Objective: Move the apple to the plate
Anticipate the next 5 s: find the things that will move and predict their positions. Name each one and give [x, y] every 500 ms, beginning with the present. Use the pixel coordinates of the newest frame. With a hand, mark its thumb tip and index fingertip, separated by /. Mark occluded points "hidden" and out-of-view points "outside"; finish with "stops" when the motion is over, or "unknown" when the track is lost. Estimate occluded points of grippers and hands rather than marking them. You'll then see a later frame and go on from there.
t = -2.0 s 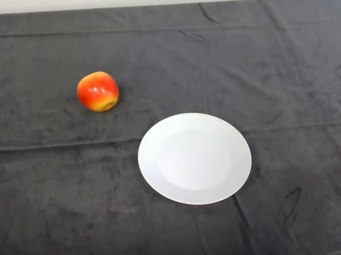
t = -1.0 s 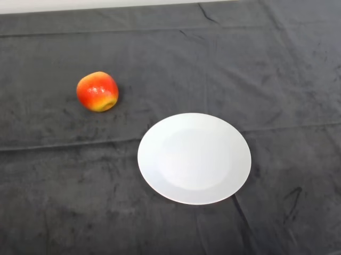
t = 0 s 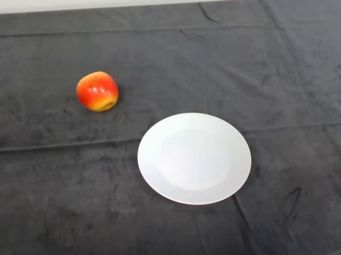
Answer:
red and yellow apple: [97, 91] [97, 91] [97, 91] [97, 91] [97, 91] [97, 91] [97, 91] [97, 91] [97, 91] [97, 91] [127, 104]
black robot hand: outside [15, 125]/[0, 56] [59, 115]/[0, 38] [82, 121]/[0, 44] [99, 130]/[23, 41] [118, 141]/[60, 53] [126, 137]/[75, 50] [129, 134]/[79, 51] [130, 133]/[80, 50] [129, 134]/[79, 53] [118, 122]/[117, 89]

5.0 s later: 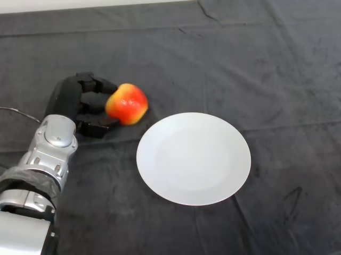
red and yellow apple: [127, 104] [132, 104] [131, 85] [126, 89] [113, 101] [113, 100] [116, 98] [127, 105] [128, 104] [144, 85] [181, 67]
black robot hand: [118, 122]/[117, 89] [116, 120]/[119, 97] [127, 135]/[85, 63] [130, 134]/[85, 60] [148, 115]/[111, 38] [149, 116]/[113, 39] [149, 129]/[120, 55] [141, 123]/[143, 84] [143, 123]/[144, 84] [154, 107]/[162, 66] [189, 94]/[205, 47]

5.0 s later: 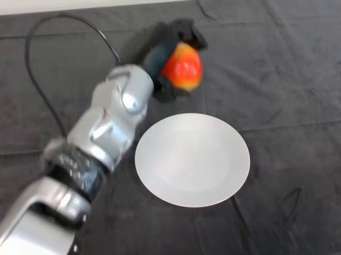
red and yellow apple: [181, 67] [177, 123] [182, 139] [184, 154] [184, 155] [183, 157] [184, 156] [182, 156] [185, 155] stops
black robot hand: [189, 94]/[205, 47] [182, 150]/[205, 108] [186, 166]/[212, 125] [186, 181]/[214, 138] [179, 196]/[212, 104] [162, 145]/[164, 40] [121, 80]/[45, 0] [35, 27]/[0, 0] outside outside outside

